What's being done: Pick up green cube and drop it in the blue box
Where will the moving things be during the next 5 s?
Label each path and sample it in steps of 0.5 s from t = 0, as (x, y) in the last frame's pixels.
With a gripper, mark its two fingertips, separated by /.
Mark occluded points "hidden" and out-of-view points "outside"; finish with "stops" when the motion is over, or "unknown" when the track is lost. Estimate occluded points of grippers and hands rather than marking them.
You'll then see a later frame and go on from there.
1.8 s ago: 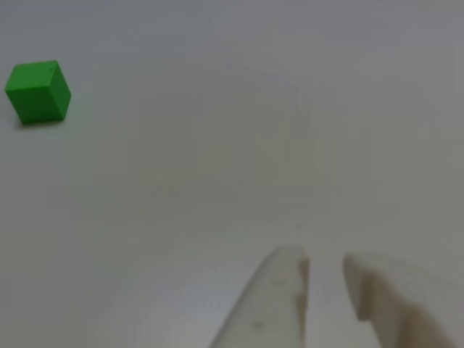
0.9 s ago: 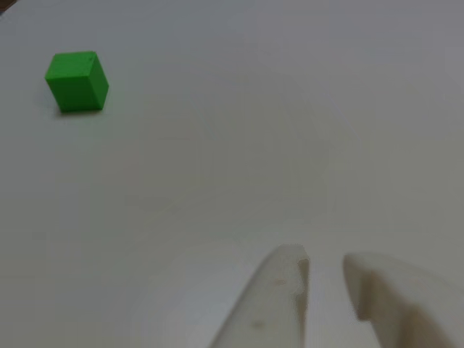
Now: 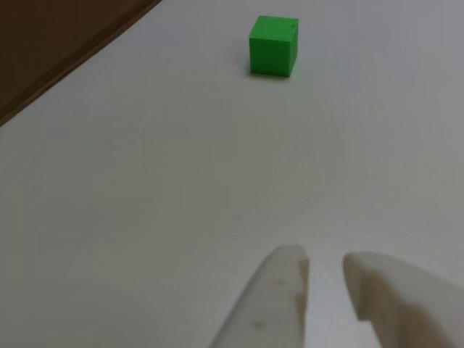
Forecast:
green cube: (274, 46) (273, 75) (273, 111) (276, 171) (285, 212) (298, 211) (307, 202) (317, 168) (353, 156) stops
white two-finger gripper: (297, 250)/(350, 258) (297, 250)/(350, 258) (297, 250)/(350, 258) (297, 250)/(350, 258) (297, 250)/(350, 258) (297, 250)/(350, 258) (297, 250)/(350, 258) (297, 250)/(350, 258) (297, 250)/(350, 258) (297, 250)/(356, 257) (297, 250)/(425, 257)

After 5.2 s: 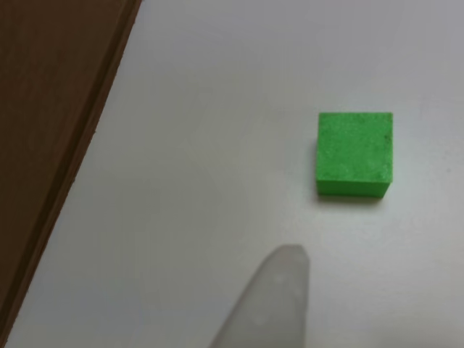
green cube: (355, 154) (370, 215) (384, 223) (366, 224) (364, 241) (352, 215) (363, 231) (365, 235) (401, 262) stops

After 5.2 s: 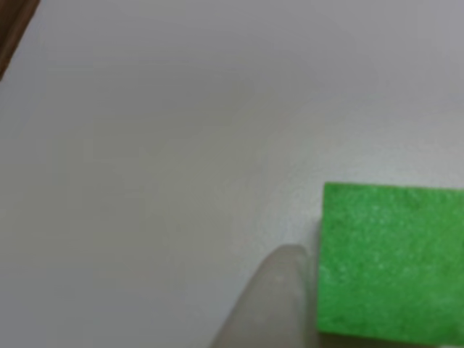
green cube: (399, 264) (399, 264) (387, 261) (381, 260) stops

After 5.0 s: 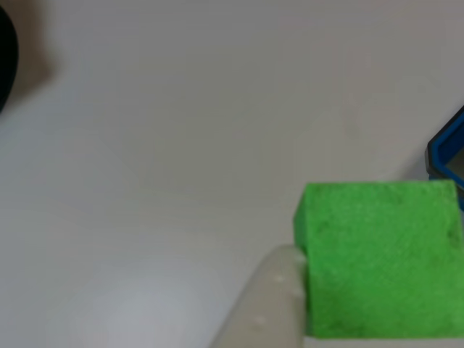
green cube: (381, 260) (381, 260) (381, 260) (381, 260) (381, 260) (381, 260) (381, 260) (397, 291) (413, 323) (416, 337) (367, 280)
white two-finger gripper: (296, 250)/(463, 254) (296, 250)/(463, 254) (296, 250)/(463, 254) (296, 250)/(463, 254) (296, 250)/(463, 254) (296, 250)/(463, 254) (296, 250)/(463, 254) (296, 250)/(463, 255) (297, 250)/(463, 256) (297, 250)/(450, 257) (297, 250)/(378, 256)

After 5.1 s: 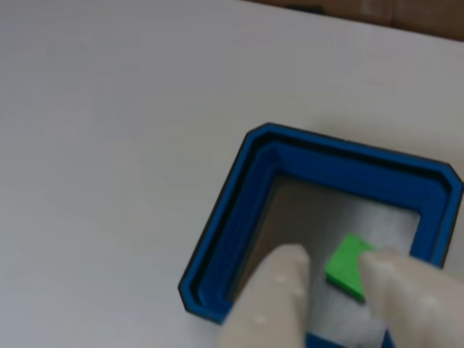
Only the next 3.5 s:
green cube: (357, 269) (334, 173) (347, 146) hidden hidden hidden hidden hidden

